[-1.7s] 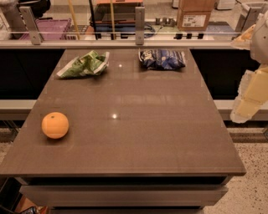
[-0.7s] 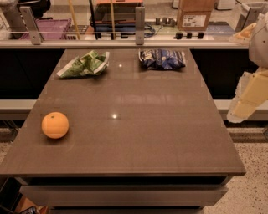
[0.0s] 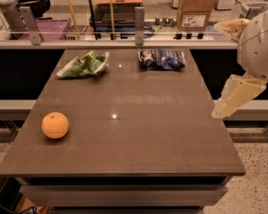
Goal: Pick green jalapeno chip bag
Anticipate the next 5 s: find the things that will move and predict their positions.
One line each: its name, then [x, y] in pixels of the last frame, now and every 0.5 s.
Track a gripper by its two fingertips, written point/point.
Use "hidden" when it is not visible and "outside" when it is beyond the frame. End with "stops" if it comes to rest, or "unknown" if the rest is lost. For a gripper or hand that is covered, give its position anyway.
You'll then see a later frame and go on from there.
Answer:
robot gripper: [214, 26]/[214, 117] [199, 17]/[199, 105] [189, 17]/[185, 103] [185, 22]/[173, 105] [186, 23]/[167, 104] [182, 21]/[165, 101] [168, 15]/[160, 92] [157, 8]/[156, 81] [146, 8]/[149, 76] [136, 10]/[143, 74] [128, 12]/[139, 73]

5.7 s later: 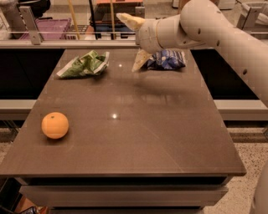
robot gripper: [117, 15]/[133, 71] [110, 16]/[125, 71] [103, 17]/[118, 71] [95, 18]/[112, 72] [92, 25]/[110, 77] [90, 31]/[111, 82] [86, 33]/[111, 82] [84, 28]/[109, 78] [82, 26]/[107, 76] [80, 27]/[104, 76] [77, 28]/[102, 77]

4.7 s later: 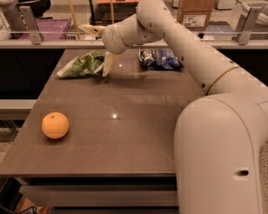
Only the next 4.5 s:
green jalapeno chip bag: [85, 66] [84, 65] [80, 61] [77, 62] [75, 63] [77, 62] [82, 61] [84, 53] [85, 45] [86, 39]
robot gripper: [79, 27]/[104, 76] [78, 32]/[99, 75] [80, 46]/[91, 69] [82, 51]/[89, 66] [84, 55]/[88, 62] [86, 53]/[89, 60] [90, 48]/[95, 56] [91, 40]/[96, 48] [92, 32]/[97, 39] [93, 26]/[97, 33]

